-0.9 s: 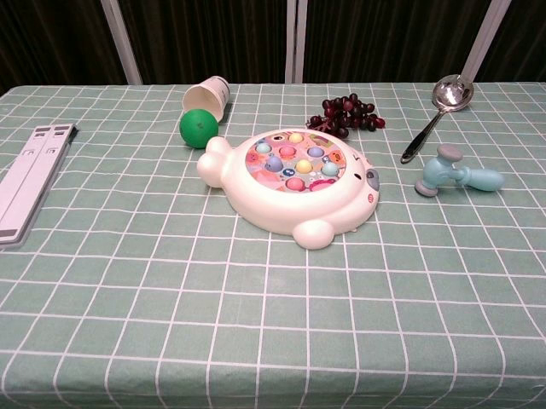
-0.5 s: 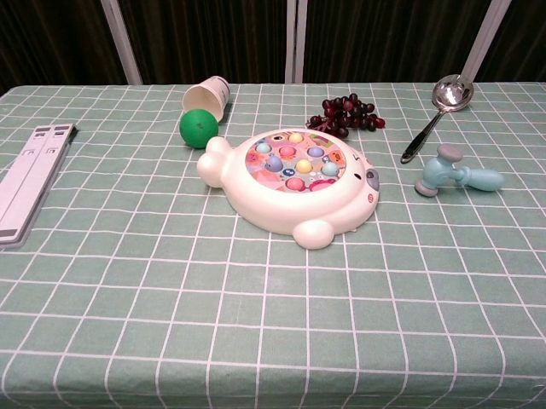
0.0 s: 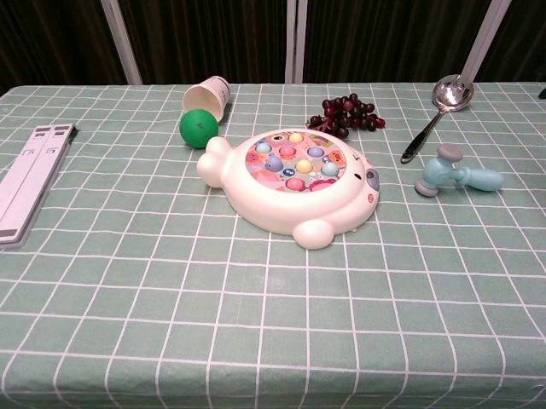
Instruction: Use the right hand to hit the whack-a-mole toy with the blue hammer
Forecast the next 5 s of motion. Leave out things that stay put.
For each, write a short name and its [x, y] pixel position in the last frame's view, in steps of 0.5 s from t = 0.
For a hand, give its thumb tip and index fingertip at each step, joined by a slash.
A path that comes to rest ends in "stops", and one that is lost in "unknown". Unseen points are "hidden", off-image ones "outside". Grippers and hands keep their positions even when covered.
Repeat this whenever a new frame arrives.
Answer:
blue toy hammer: [456, 174] [456, 174] [456, 174] [456, 174] [456, 174] [462, 160] [442, 119] [357, 95] [322, 112] [303, 112] [290, 111]
right robot hand: [544, 147]/[539, 97] [477, 175]/[454, 137] [460, 183]/[455, 166] [452, 180]/[454, 166] [450, 180]/[453, 167] [455, 166]/[459, 153] [435, 126]/[438, 112] [348, 101]/[350, 87] [311, 120]/[307, 106] [293, 120]/[288, 105] [281, 118]/[276, 103]

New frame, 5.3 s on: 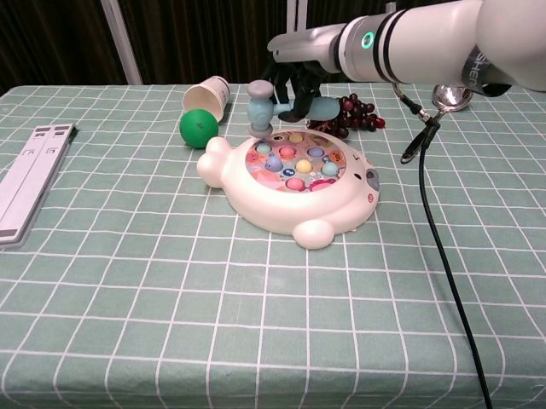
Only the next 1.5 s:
blue toy hammer: [288, 109] [402, 104] [467, 160] [456, 174]
right robot hand: [278, 117]/[273, 101] [393, 111]/[397, 96] [458, 168]/[462, 154] [458, 178]/[426, 158]

